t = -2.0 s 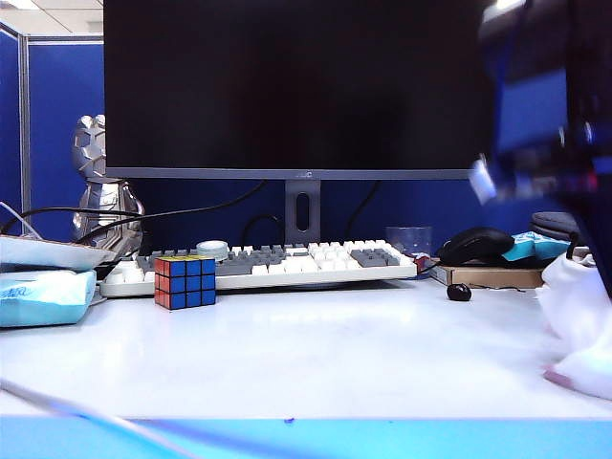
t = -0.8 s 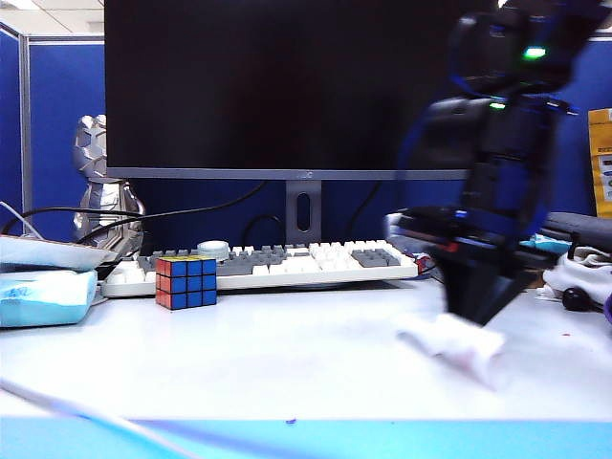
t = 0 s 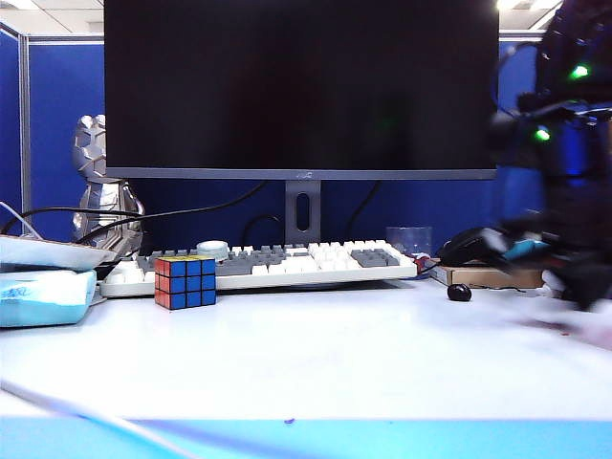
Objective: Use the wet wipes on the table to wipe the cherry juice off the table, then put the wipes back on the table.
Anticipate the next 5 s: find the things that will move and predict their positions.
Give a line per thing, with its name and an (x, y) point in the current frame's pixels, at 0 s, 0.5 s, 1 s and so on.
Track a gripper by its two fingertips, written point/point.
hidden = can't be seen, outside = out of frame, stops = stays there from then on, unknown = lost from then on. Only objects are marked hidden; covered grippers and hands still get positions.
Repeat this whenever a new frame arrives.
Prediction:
white wet wipe: (580, 322) (402, 328) (339, 345) (354, 333) (323, 342) (270, 363) (382, 312) (448, 300) (409, 151) (415, 11) hidden
robot's right gripper: (589, 329)/(592, 328) (384, 327)/(386, 327) (279, 348)/(281, 349) (368, 329)/(370, 328) (342, 321)/(344, 321) (280, 355)/(282, 355) (412, 328)/(414, 327) (473, 315)/(475, 314) (407, 122)/(409, 122) outside outside

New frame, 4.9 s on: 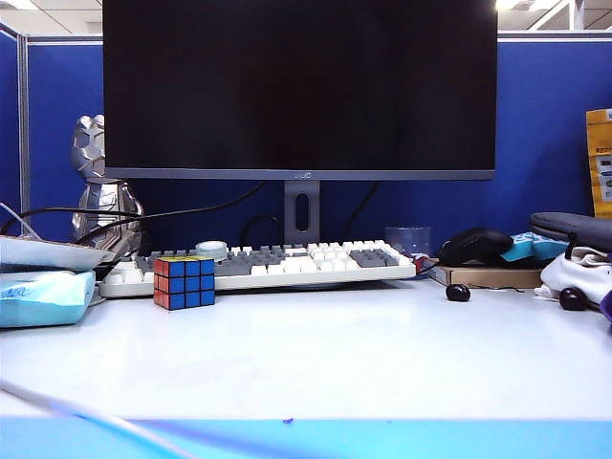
white wet wipe: hidden hidden (591, 111) (591, 187) (600, 211) (607, 221) (606, 220) (604, 217) (607, 209) (591, 202) (553, 233)
robot's right gripper: outside outside outside outside outside outside outside outside outside outside (562, 180)/(599, 183)

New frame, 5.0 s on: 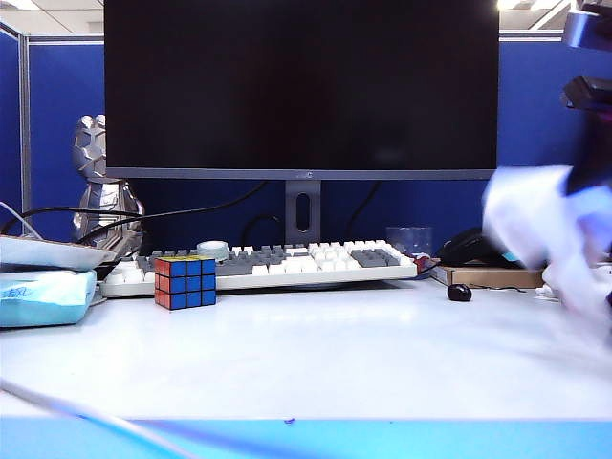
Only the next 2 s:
white wet wipe: (553, 232) (544, 312) (541, 343) stops
robot's right gripper: (563, 180)/(598, 183) (587, 131)/(590, 132) outside outside outside

